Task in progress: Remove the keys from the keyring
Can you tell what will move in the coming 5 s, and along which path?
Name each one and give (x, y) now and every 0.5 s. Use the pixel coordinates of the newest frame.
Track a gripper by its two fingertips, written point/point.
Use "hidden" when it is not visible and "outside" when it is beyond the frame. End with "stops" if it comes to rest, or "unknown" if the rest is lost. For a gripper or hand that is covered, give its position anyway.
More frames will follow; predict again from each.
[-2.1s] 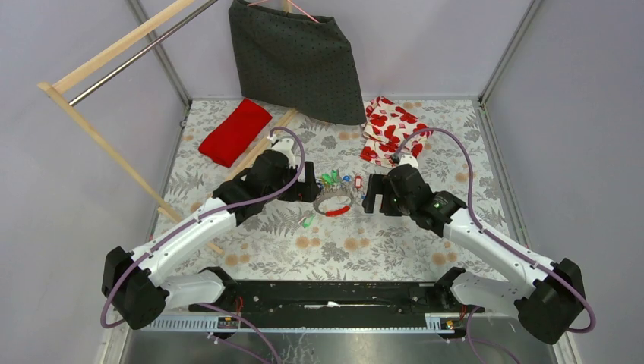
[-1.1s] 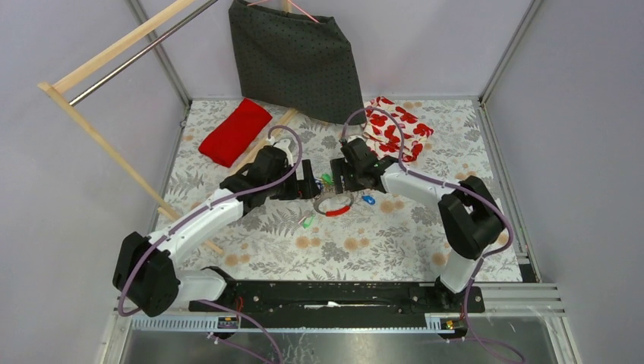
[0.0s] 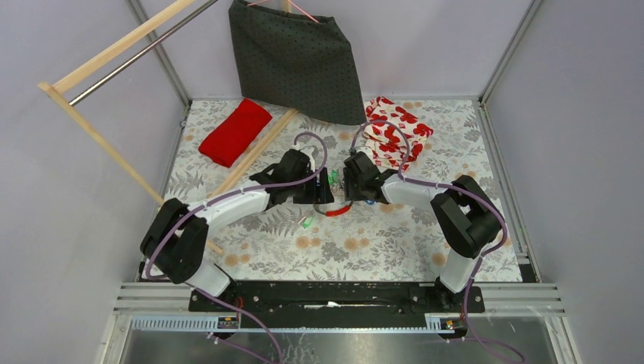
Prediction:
large metal keyring with red grip and tagged keys: (333, 199) (333, 200) (330, 204) (328, 206) (328, 206) (331, 206) (336, 206) (358, 194) (347, 183) (349, 166) (351, 144)
robot's left gripper: (316, 200)/(333, 200) (326, 195)/(340, 196) (328, 207)/(344, 213) (329, 211)/(348, 223) (330, 214)/(345, 228) (330, 213)/(336, 219) (338, 203)/(338, 203) (332, 181)/(332, 181) (337, 176)/(337, 176) (342, 156)/(342, 156) (343, 139)/(343, 138)
robot's right gripper: (348, 194)/(359, 193) (354, 196)/(354, 196) (350, 201)/(350, 201) (350, 203)/(350, 203) (350, 203)/(350, 203) (350, 202)/(350, 202) (340, 186)/(366, 190) (361, 168)/(387, 170) (356, 199)/(371, 194) (359, 186)/(363, 179) (362, 183)/(366, 175)

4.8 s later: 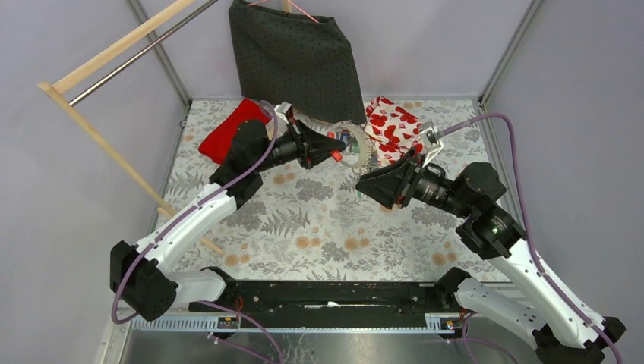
large metal keyring with red grip and tagged keys: (351, 147) (350, 140) (353, 139) stops
robot's left gripper: (345, 143)/(345, 143) (343, 133)/(343, 133) (346, 135)/(346, 135) stops
robot's right gripper: (356, 183)/(360, 176) (363, 180)/(367, 173) (353, 172)/(358, 168) (359, 170)/(364, 165) stops

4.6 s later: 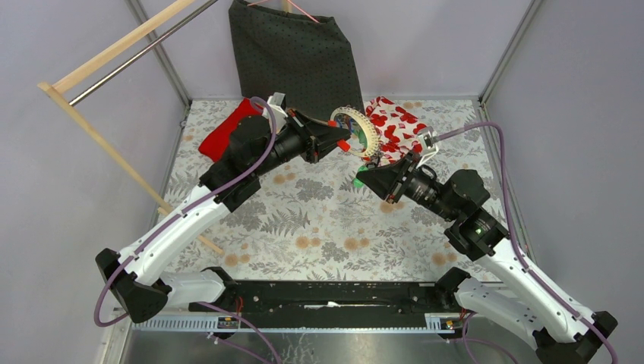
large metal keyring with red grip and tagged keys: (356, 136) (355, 137) (353, 138) (355, 141) (355, 154) (352, 158) (351, 156) (348, 157) (348, 161) (351, 163) (353, 165)
robot's left gripper: (350, 131)/(350, 131) (348, 133)/(348, 133) (348, 135)/(348, 135) (350, 139)/(351, 139) (351, 151)/(352, 151) (349, 154)/(349, 154) (348, 153)/(348, 153) (345, 154)/(345, 154) (344, 158)/(344, 158) (347, 162)/(347, 162) (350, 166)/(350, 166)
robot's right gripper: (357, 172)/(358, 172) (359, 177)/(359, 177) (358, 181)/(358, 181) (358, 182)/(358, 182) (357, 186)/(358, 186) (358, 190)/(358, 190) (359, 191)/(359, 191) (358, 198)/(358, 198) stops

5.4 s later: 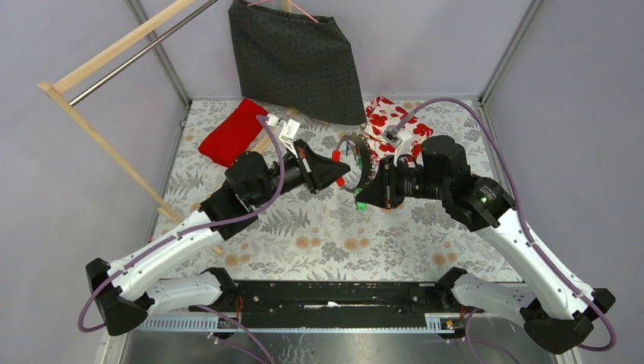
robot's left gripper: (350, 166)/(350, 166) (349, 166)/(350, 166) (348, 164)/(348, 164) (344, 156)/(344, 156) (349, 160)/(349, 160) (348, 157)/(348, 157) (346, 154)/(346, 154) (342, 157)/(342, 157) stops
robot's right gripper: (357, 196)/(357, 196) (358, 195)/(358, 195) (359, 195)/(359, 195) (360, 198)/(360, 198) (358, 199)/(358, 198) (360, 195)/(360, 195) (361, 195)/(367, 192) (371, 174)/(378, 170) (359, 187)/(366, 184) (358, 187)/(365, 185) (357, 179)/(362, 177)

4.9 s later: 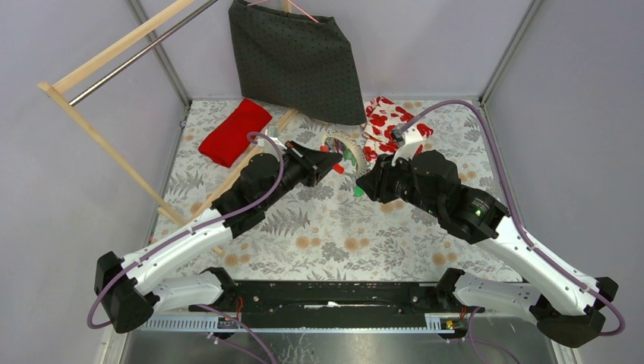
large metal keyring with red grip and tagged keys: (343, 159) (343, 159) (342, 160) (341, 160) (341, 161) (342, 167) (346, 174) (346, 181) (346, 175) (348, 157) (352, 150)
robot's left gripper: (341, 155)/(341, 155) (341, 154)/(341, 154) (340, 154)/(340, 154) (339, 156)/(339, 156) (338, 157)/(338, 157) (340, 165)/(340, 165) (345, 175)/(345, 175) (345, 181)/(345, 181) (343, 173)/(343, 173) (344, 156)/(344, 156) (347, 148)/(347, 148)
robot's right gripper: (357, 180)/(363, 178) (355, 178)/(360, 177) (355, 178)/(359, 177) (354, 179)/(358, 178) (356, 179)/(356, 179) (355, 191)/(355, 191) (356, 201)/(356, 201) (358, 204)/(358, 204) (355, 186)/(358, 185) (363, 178)/(369, 175) (365, 177)/(373, 173)

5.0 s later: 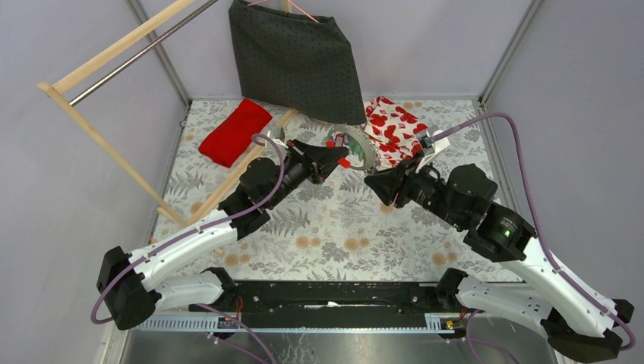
large metal keyring with red grip and tagged keys: (352, 150) (354, 149) (355, 150) (356, 149) (356, 149) (356, 149) (356, 149) (355, 151) (358, 193) (359, 221) (359, 222)
robot's left gripper: (347, 148)/(347, 148) (350, 147)/(350, 147) (351, 149)/(351, 149) (351, 149)/(351, 149) (351, 149)/(351, 149) (351, 149)/(351, 149) (351, 149)/(351, 149) (351, 150)/(351, 150) (354, 188)/(354, 188) (357, 222)/(357, 222) (353, 226)/(358, 225)
robot's right gripper: (365, 177)/(373, 172) (368, 168)/(376, 164) (368, 172)/(376, 168) (367, 174)/(375, 169) (366, 175)/(372, 172) (368, 174)/(374, 171) (369, 172)/(372, 170) (370, 172)/(370, 172) (365, 212)/(365, 212) (360, 245)/(360, 245) (358, 236)/(358, 236)

